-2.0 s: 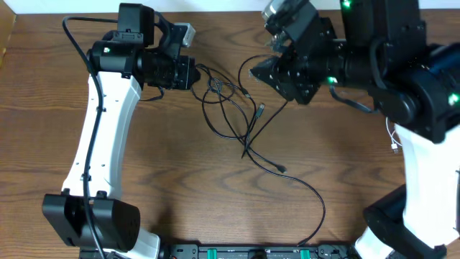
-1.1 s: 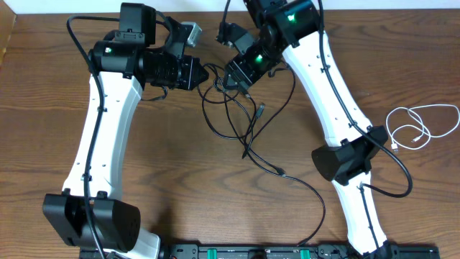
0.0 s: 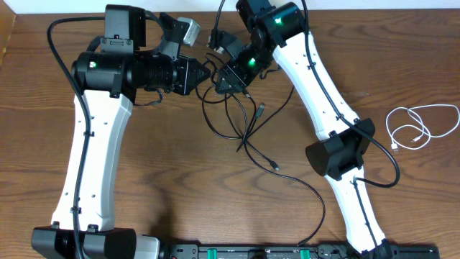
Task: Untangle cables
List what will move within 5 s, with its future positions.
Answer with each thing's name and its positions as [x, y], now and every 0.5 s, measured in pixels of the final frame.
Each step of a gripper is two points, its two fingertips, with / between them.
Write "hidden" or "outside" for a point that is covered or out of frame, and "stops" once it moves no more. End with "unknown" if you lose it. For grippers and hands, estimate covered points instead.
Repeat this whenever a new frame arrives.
long black cable: [241, 103] [243, 103] [246, 103] [267, 87] [258, 89] [214, 113] [220, 117] [225, 116] [223, 110] [216, 108] [217, 108]
robot's left gripper: [207, 70]/[208, 71] [208, 70]/[209, 71] [203, 71]/[204, 71] [204, 70]/[205, 71] [186, 69]/[187, 69] [148, 69]/[149, 69] [178, 72]/[179, 72] [207, 77]/[209, 78] [197, 72]/[198, 72] [181, 69]/[182, 69] [182, 69]/[184, 69]
robot's right gripper: [218, 91]/[226, 82] [217, 88]/[217, 88] [229, 81]/[229, 81] [276, 50]/[276, 50] [322, 32]/[322, 32] [360, 28]/[360, 28] [321, 36]/[336, 29] [300, 45]/[316, 36] [287, 59]/[300, 52] [283, 68]/[298, 60] [263, 102]/[276, 94]

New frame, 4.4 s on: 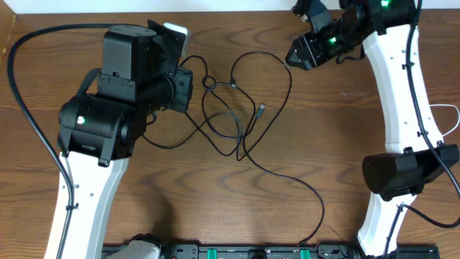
long black cable: [216, 108] [217, 108] [218, 107] [217, 108] [216, 108] [214, 108] [216, 115] [223, 122] [226, 108] [223, 82] [289, 84]
robot's left gripper: [182, 69]/[183, 70] [181, 69]/[182, 69] [188, 69]/[189, 70] [195, 70]/[196, 71] [188, 70]/[189, 71] [188, 70]/[189, 71] [179, 67]/[196, 74] [170, 63]/[204, 77] [177, 64]/[211, 78] stops
robot's right gripper: [287, 61]/[301, 54] [269, 90]/[283, 83] [256, 108]/[268, 101] [235, 120]/[245, 111] [232, 123]/[243, 113] [224, 138]/[233, 128] [230, 129]/[230, 129] [249, 110]/[249, 110] [266, 67]/[266, 67] [300, 17]/[300, 17] outside

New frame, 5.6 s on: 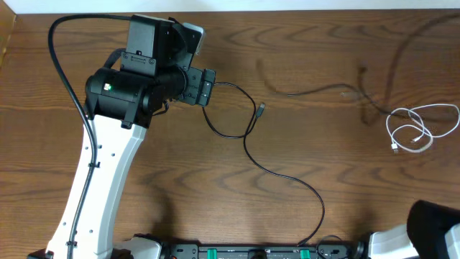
long black cable: [374, 88] [389, 93] [396, 97] [394, 100] [387, 107] [383, 110] stops
robot's right gripper: outside outside outside outside outside [426, 63]/[454, 70] [350, 68]/[382, 63] [296, 93]/[323, 82] [272, 115]/[295, 101] [260, 128]/[281, 115] [241, 128]/[260, 113]

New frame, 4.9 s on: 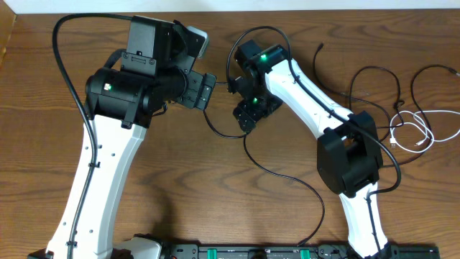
robot's left gripper: [179, 67]/[212, 83] [178, 66]/[211, 82] [163, 63]/[198, 76] stops
robot's right gripper: [243, 129]/[261, 114] [240, 121]/[260, 105] [244, 120]/[263, 105] [241, 119]/[260, 102] [253, 115]/[253, 115] [253, 116]/[256, 113] [252, 124]/[264, 114] [244, 132]/[259, 119] [252, 129]/[252, 129] [251, 123]/[251, 123] [282, 99]/[282, 99]

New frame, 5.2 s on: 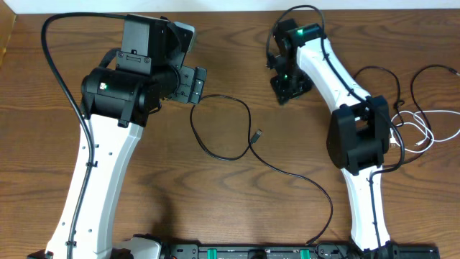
black cable with blue-grey plug: [255, 157] [255, 157] [255, 157] [255, 157] [255, 157] [255, 157] [255, 157] [257, 163] [261, 174] [263, 172] [277, 154]
robot's left gripper: [166, 64]/[200, 77] [160, 63]/[196, 76] [143, 64]/[180, 73] [139, 65]/[176, 73] [143, 65]/[179, 73] [144, 65]/[180, 73] stops
robot's right gripper: [279, 103]/[292, 97] [253, 117]/[267, 109] [237, 128]/[251, 118] [242, 123]/[250, 118] [239, 126]/[255, 114] [243, 134]/[259, 123] [246, 140]/[262, 129] [244, 146]/[260, 134] [252, 142]/[252, 142] [254, 136]/[254, 136] [273, 100]/[273, 100]

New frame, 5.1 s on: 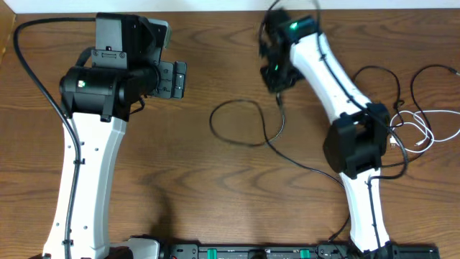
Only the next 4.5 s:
robot's left gripper: [147, 65]/[183, 73] [149, 65]/[184, 74] [149, 65]/[184, 74] [161, 71]/[195, 80] [190, 92]/[217, 96] [198, 107]/[221, 109] [205, 108]/[228, 114] [202, 109]/[226, 115] [204, 115]/[226, 120] [213, 117]/[229, 121]
robot's right gripper: [277, 87]/[277, 87] [323, 60]/[323, 60] [288, 71]/[310, 64] [269, 82]/[293, 73] [292, 73]/[318, 66] stops

